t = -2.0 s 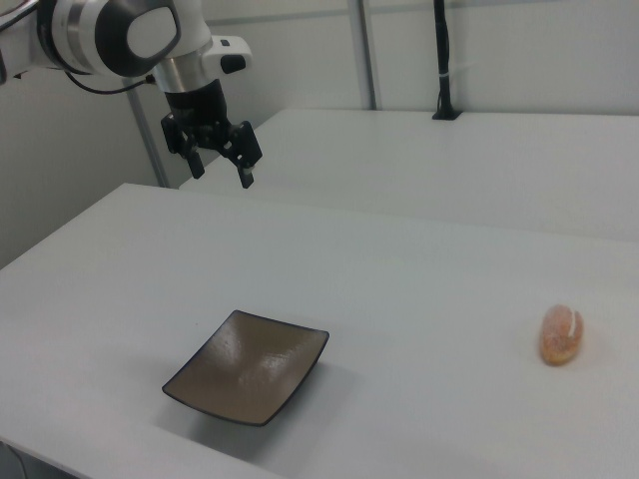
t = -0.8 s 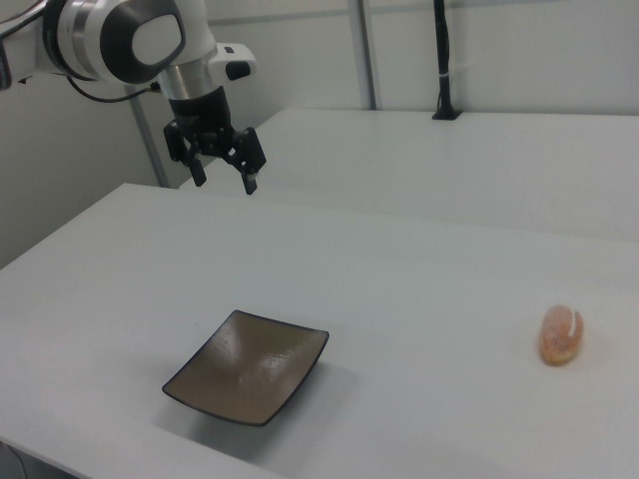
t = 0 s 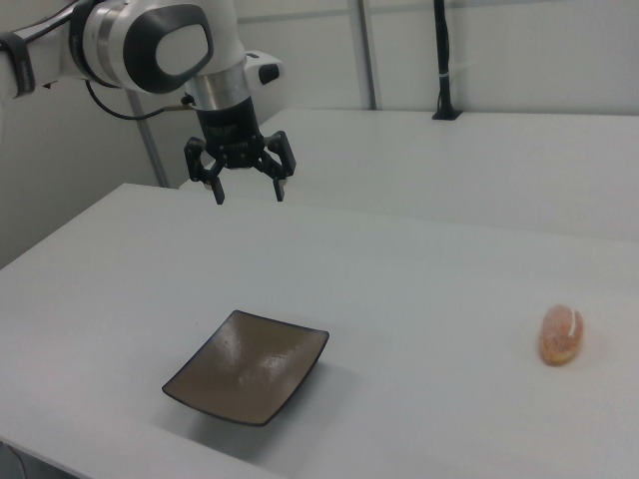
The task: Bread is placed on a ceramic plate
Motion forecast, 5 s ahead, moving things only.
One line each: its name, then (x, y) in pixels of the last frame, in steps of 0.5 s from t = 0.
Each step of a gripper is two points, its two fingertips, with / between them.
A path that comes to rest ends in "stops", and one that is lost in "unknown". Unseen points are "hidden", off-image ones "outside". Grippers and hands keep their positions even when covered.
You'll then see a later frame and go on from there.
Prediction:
oval bread roll: (561, 335) (561, 335) (561, 335) (561, 335) (561, 335) (561, 335) (561, 335) (559, 324) (555, 300) (552, 275) (519, 257)
gripper: (279, 199)/(225, 202) (311, 212)/(255, 216) (402, 216)/(347, 223) (487, 233)/(432, 242) (540, 265)/(485, 272) (566, 297)/(512, 302) (588, 323)/(534, 326) (583, 333)/(551, 334) (574, 332)/(563, 333) (569, 293)/(558, 294) (530, 239)/(519, 241)

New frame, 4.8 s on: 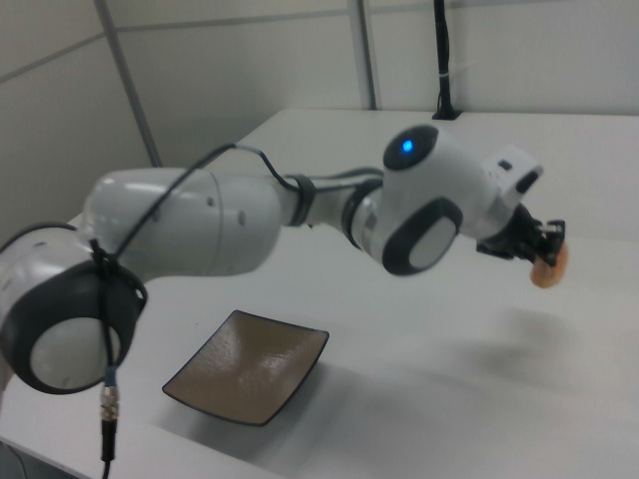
oval bread roll: (549, 259) (470, 252) (390, 244) (318, 265) (255, 300) (258, 335) (254, 359) (250, 365) (246, 370) stops
gripper: (553, 261)/(542, 262) (479, 231)/(466, 232) (404, 237)/(388, 236) (312, 254)/(296, 252) (264, 296)/(248, 294) (265, 333)/(250, 332) (262, 356)/(248, 355) (260, 356)/(245, 354) (263, 357)/(237, 353) (271, 354)/(226, 347) (265, 295)/(220, 290)

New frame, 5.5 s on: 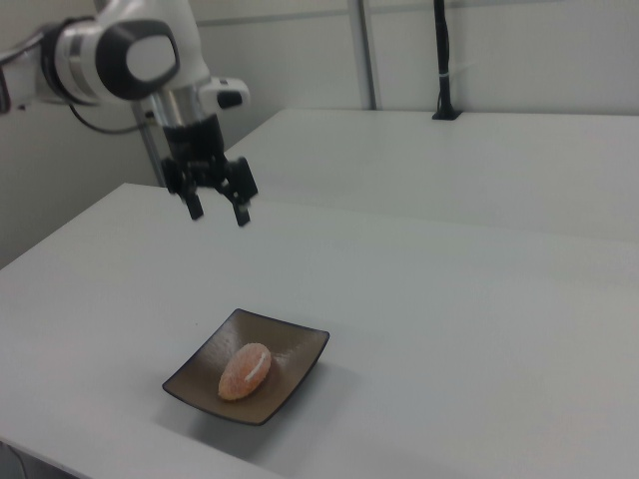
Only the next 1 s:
gripper: (243, 223)/(201, 218) (226, 198)/(184, 187) (248, 184)/(203, 175)

